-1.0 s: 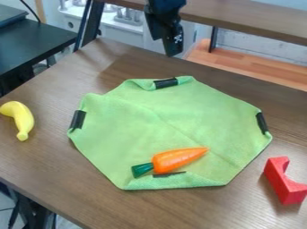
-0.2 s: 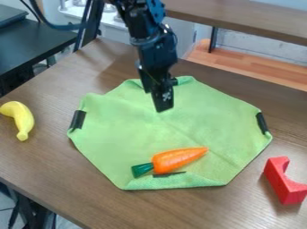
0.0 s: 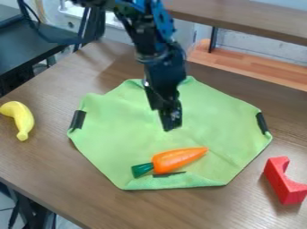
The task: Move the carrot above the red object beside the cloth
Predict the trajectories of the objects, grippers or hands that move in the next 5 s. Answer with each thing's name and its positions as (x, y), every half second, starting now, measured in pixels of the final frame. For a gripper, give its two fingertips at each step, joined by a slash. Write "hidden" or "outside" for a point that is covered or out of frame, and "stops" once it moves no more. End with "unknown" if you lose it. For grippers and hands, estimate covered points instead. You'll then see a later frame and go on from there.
orange toy carrot: (172, 161) (172, 161) (172, 161) (176, 158) (188, 152) (220, 145) (259, 136) (287, 136) (305, 147) (305, 145) (293, 142)
black robot gripper: (155, 109)/(172, 129) (158, 128)/(175, 151) (164, 149)/(179, 174) (170, 149)/(184, 168) (183, 145)/(198, 159) (216, 137)/(236, 148) (252, 130)/(277, 137) (280, 132)/(297, 137) (305, 139)/(305, 145) (302, 137)/(305, 144) (286, 137)/(302, 144)

